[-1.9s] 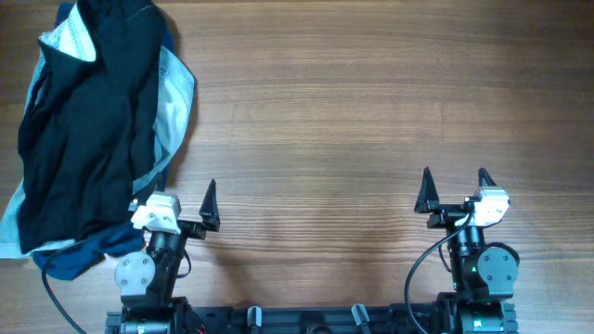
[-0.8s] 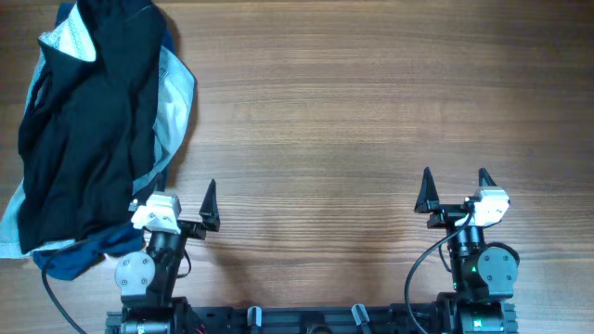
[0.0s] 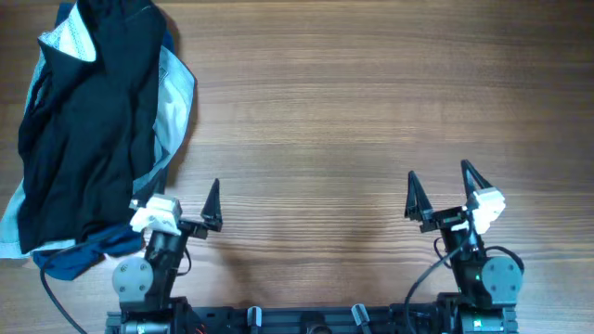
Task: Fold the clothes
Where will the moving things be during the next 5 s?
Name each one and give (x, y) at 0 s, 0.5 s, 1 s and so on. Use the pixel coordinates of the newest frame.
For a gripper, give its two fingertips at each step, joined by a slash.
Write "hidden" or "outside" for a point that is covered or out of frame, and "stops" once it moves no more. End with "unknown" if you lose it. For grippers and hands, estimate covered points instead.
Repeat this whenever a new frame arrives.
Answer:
robot's left gripper: (165, 169)/(215, 180) (167, 142)/(216, 153) (161, 67)/(208, 62) (81, 49)/(126, 27) (52, 80)/(93, 54) (72, 75)/(99, 58) (43, 21)/(43, 21) outside (31, 23)/outside (7, 62)/(61, 18) (12, 69)/(64, 25)
robot's right gripper: (413, 173)/(461, 162) (407, 113)/(453, 94) (399, 1)/outside (398, 20)/(438, 6) (363, 33)/(399, 20) (353, 34)/(387, 22) (353, 32)/(387, 22) (357, 46)/(389, 39) (272, 80)/(297, 72) (160, 127)/(187, 112) (170, 118)/(199, 109)

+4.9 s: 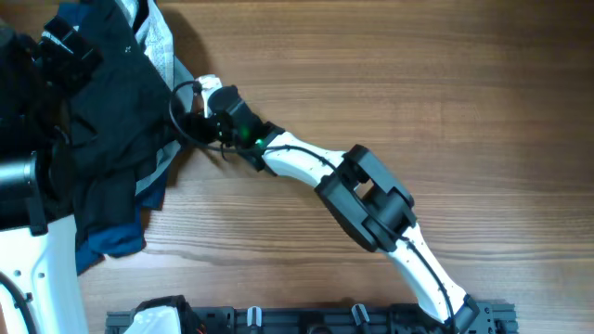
robot's left gripper: (12, 69)/(64, 25) (12, 69)/(64, 25) (17, 75)/(69, 32) (57, 64)/(102, 30) (192, 112)/(229, 104) (157, 105)/(196, 98) (176, 116)/(176, 116) (159, 107)/(192, 103) (168, 123)/(189, 124) (163, 126)/(188, 130) (178, 129)/(178, 129)
robot's right gripper: (165, 126)/(194, 116) (155, 135)/(181, 127) (200, 108)/(200, 108) (255, 48)/(270, 38) (347, 21)/(384, 20) stops

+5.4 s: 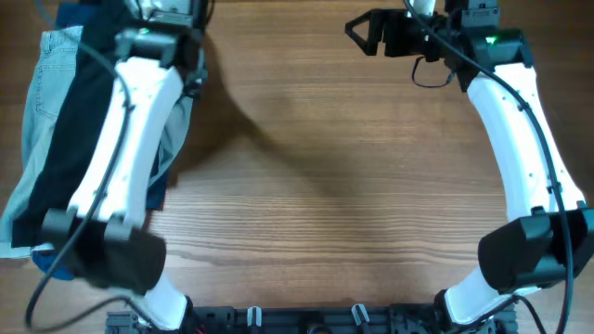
black shorts: (109, 104) (122, 75) (197, 80) (286, 93) (280, 106) (270, 111) (268, 112) (267, 113) (265, 117) (265, 117) (277, 114)
robot's left gripper: (164, 66)/(164, 66) (169, 8)/(169, 8) outside outside outside outside outside outside outside outside outside
robot's right gripper: (347, 29)/(382, 28) (318, 53)/(344, 52) (356, 36)/(376, 40) (366, 19)/(384, 21) (368, 11)/(391, 14) (351, 43)/(351, 37) (350, 48)/(344, 32) (302, 42)/(302, 42) (395, 6)/(395, 6) (407, 1)/(407, 6) (421, 45)/(430, 52)

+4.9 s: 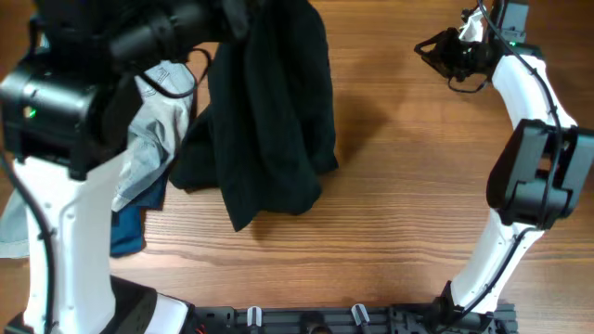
black shorts: (265, 115) (311, 110) (381, 142) (365, 159) (341, 174) (334, 171) (333, 171) (331, 150) (308, 107) (381, 185) (441, 200)
robot's left gripper: outside (391, 0)/(391, 0) (452, 64)/(452, 64) (282, 102)/(282, 102) (278, 95)/(278, 95) (261, 84)/(261, 84) (261, 83)/(261, 83) (254, 63)/(254, 63) (154, 41)/(154, 41) (120, 75)/(120, 75) (205, 29)/(205, 29)
robot's right gripper: (417, 49)/(423, 55) (424, 28)/(434, 31) (478, 11)/(489, 15) (444, 57)/(458, 63) (406, 123)/(424, 129) (385, 131)/(412, 138) (391, 150)/(407, 154) (411, 115)/(412, 115) (499, 76)/(500, 76) (590, 125)/(590, 125) (501, 41)/(501, 42)

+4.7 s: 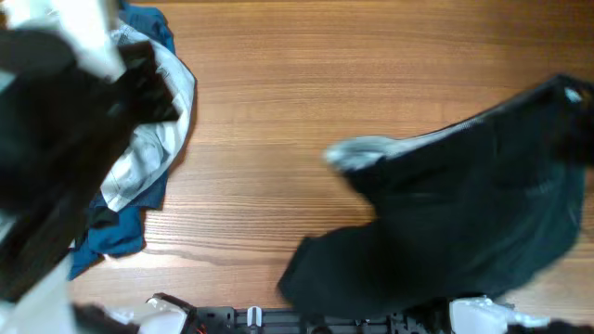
black shorts: (450, 213) (432, 189) (430, 184) (431, 184) (429, 178) (427, 170) (425, 162) (383, 127) (357, 143) (349, 172) (329, 123)
robot's left gripper: (151, 44)/(152, 44) (227, 33)/(227, 33) (319, 56)/(328, 56) (386, 53)/(405, 67) (384, 70)/(404, 81) (394, 105)/(402, 109) (336, 77)/(336, 77) outside (135, 54)/(135, 54) (163, 41)/(163, 41) (216, 18)/(216, 18)
robot's right gripper: (561, 76)/(561, 76) (502, 42)/(503, 42) (511, 51)/(511, 51) (508, 51)/(509, 51) (512, 54)/(512, 54) (512, 54)/(512, 54) (503, 45)/(503, 45) (502, 28)/(503, 28) outside (586, 65)/(587, 65) (462, 9)/(462, 9)

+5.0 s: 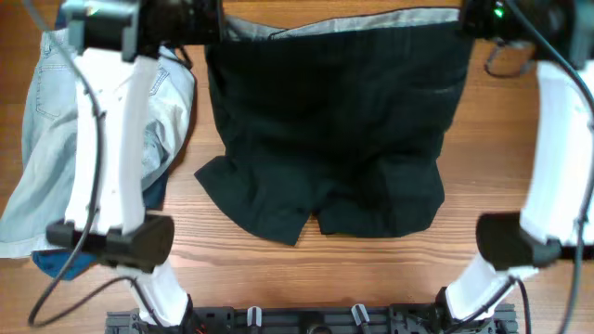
black shorts: (329, 123) (321, 125) (313, 126) (313, 126) (313, 126) (313, 126) (306, 122) (298, 117) stops
robot's left gripper: (216, 18)/(216, 18) outside (195, 13)/(239, 2) (230, 36)/(262, 33) (237, 57)/(262, 55) (248, 63)/(264, 63) (257, 62)/(257, 62) (204, 23)/(207, 22) (149, 48)/(201, 35) (156, 136)/(207, 127) (179, 173)/(209, 167)
robot's right gripper: (462, 9)/(462, 9) outside (390, 14)/(434, 20) (387, 42)/(431, 51) (387, 44)/(431, 54) (388, 44)/(431, 54) (388, 44)/(430, 53) (388, 44)/(430, 53) (396, 51)/(441, 61) (405, 87)/(456, 95) (404, 82)/(454, 90)

